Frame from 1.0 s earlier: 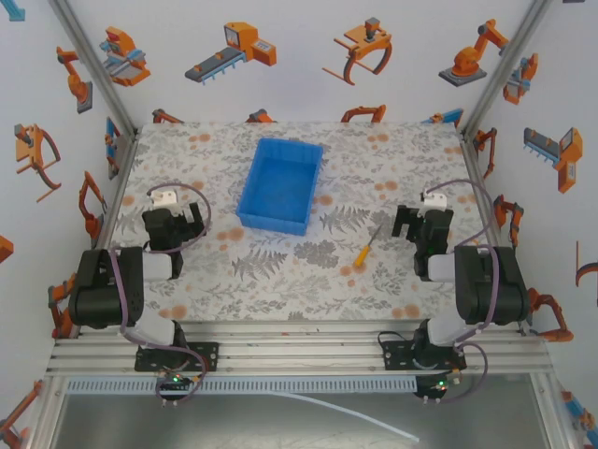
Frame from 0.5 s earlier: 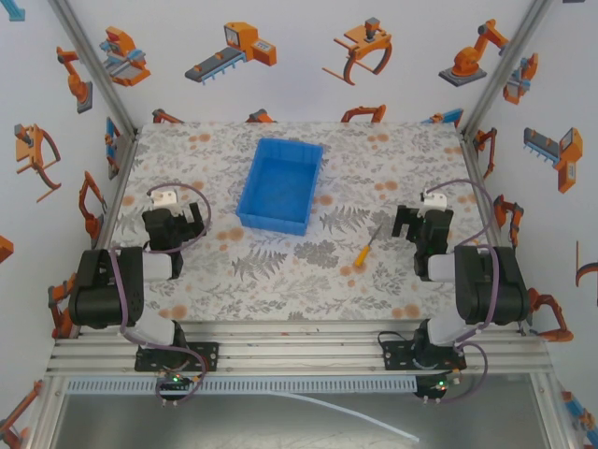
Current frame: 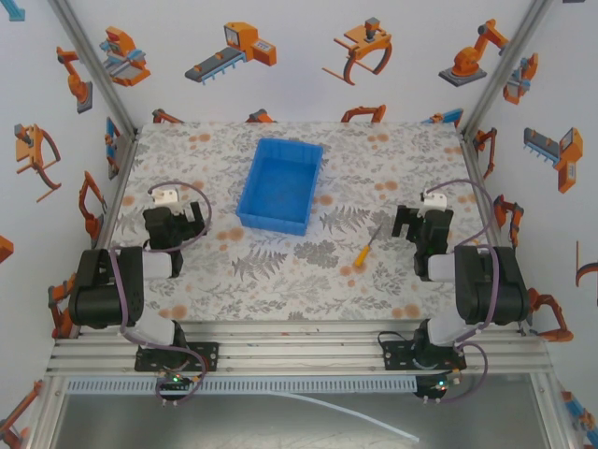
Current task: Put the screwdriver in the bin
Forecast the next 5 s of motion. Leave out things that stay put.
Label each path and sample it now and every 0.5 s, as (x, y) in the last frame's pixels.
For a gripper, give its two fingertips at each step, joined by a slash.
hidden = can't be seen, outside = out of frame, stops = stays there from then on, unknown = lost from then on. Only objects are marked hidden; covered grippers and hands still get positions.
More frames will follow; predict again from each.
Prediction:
orange-handled screwdriver: (368, 246) (368, 246) (368, 246) (368, 246) (368, 246) (368, 246) (368, 246) (368, 246) (368, 241) (361, 215) (355, 189)
left gripper: (194, 203)/(160, 210) (195, 203)/(160, 210) (191, 183)/(153, 188) (189, 173)/(149, 178) stops
right gripper: (395, 235)/(437, 242) (395, 235)/(437, 242) (399, 218)/(443, 234) (378, 225)/(422, 244) (353, 245)/(396, 258) (349, 250)/(385, 261) (351, 253)/(380, 262) (354, 254)/(376, 261) (355, 250)/(371, 255) (348, 226)/(365, 231) (342, 202)/(359, 207)

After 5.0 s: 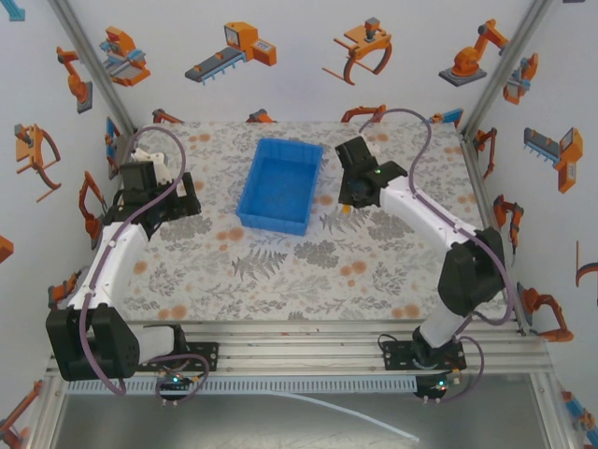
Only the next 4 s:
orange-handled screwdriver: (355, 189) (301, 171) (285, 182) (281, 191) stops
left gripper: (186, 173)/(146, 179) (186, 173)/(146, 179) (186, 173)/(146, 179) (186, 173)/(146, 179) (186, 173)/(146, 179) (185, 173)/(146, 179) (188, 182)/(149, 188) (193, 193)/(155, 197) (192, 201)/(157, 207)
right gripper: (342, 202)/(359, 207) (293, 183)/(309, 185) (280, 194)/(294, 194) (278, 199)/(291, 199) (272, 195)/(297, 195) (277, 176)/(309, 176) (335, 182)/(377, 185) (382, 214)/(427, 220) (397, 237)/(443, 246)

